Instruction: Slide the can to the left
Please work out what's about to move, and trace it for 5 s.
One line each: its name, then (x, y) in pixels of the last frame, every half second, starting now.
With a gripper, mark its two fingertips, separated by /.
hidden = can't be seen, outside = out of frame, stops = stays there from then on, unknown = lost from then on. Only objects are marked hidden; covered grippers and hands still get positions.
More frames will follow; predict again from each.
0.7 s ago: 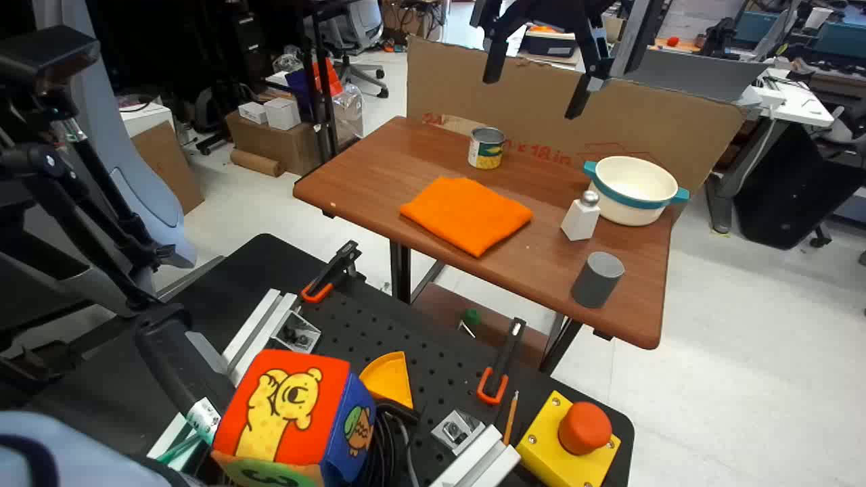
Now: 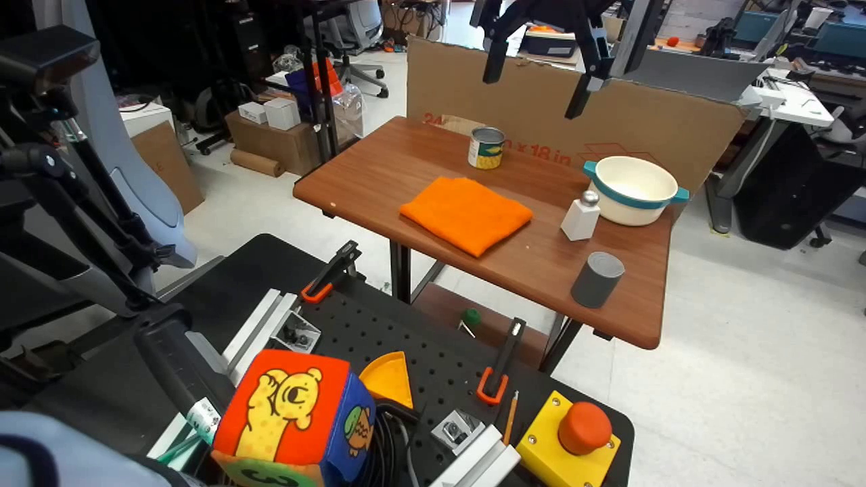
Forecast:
yellow and green tin can: (486, 147) (486, 147) (486, 147) (486, 147) (486, 147) (486, 147) (468, 141) (440, 131) (424, 126) stops
gripper: (572, 116)/(496, 85) (577, 110)/(505, 80) (591, 123)/(530, 103) (600, 141)/(543, 131) (594, 150)/(543, 143) (581, 165)/(533, 160) (547, 171)/(503, 169) (508, 164)/(467, 166) (491, 153)/(451, 160) (489, 162)/(445, 166) unknown

